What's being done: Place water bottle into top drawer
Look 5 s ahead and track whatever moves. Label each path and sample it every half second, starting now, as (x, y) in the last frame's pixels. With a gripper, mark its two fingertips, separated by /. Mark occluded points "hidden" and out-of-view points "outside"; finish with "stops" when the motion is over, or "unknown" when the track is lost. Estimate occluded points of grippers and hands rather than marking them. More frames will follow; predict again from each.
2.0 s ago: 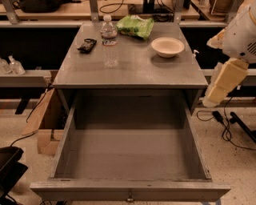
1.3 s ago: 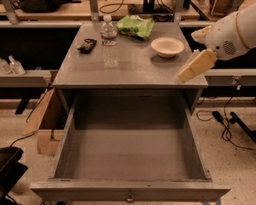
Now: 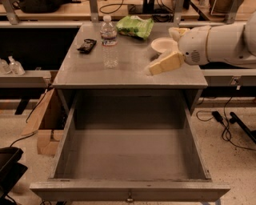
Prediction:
clear plastic water bottle: (109, 42) (109, 42) (109, 42) (109, 42) (109, 42) (111, 39) (110, 39) (108, 39) (108, 33) (112, 35) (118, 53)
robot gripper: (147, 72)/(170, 30) (126, 67)/(150, 32) (106, 62)/(131, 33) (103, 54)/(127, 31) (104, 42)/(123, 28) (106, 36)/(115, 27) (106, 35)/(114, 27) (103, 35)/(111, 27) (103, 30)/(112, 21) (106, 32)/(117, 22) (112, 52)/(124, 41)

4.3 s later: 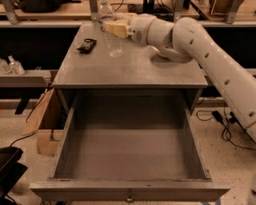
clear plastic water bottle: (110, 29) (116, 47) (122, 66) (125, 80) (122, 85) (118, 104) (114, 116) (109, 119) (103, 122) (99, 125) (98, 125)
robot gripper: (104, 26)/(114, 16) (110, 45)/(122, 35) (117, 64)/(129, 53) (120, 79)/(133, 67) (116, 84)/(129, 73) (113, 106)/(125, 92) (110, 119)/(120, 103) (106, 123)/(115, 107) (100, 125)/(109, 111) (96, 127)/(104, 114) (95, 127)/(103, 114)

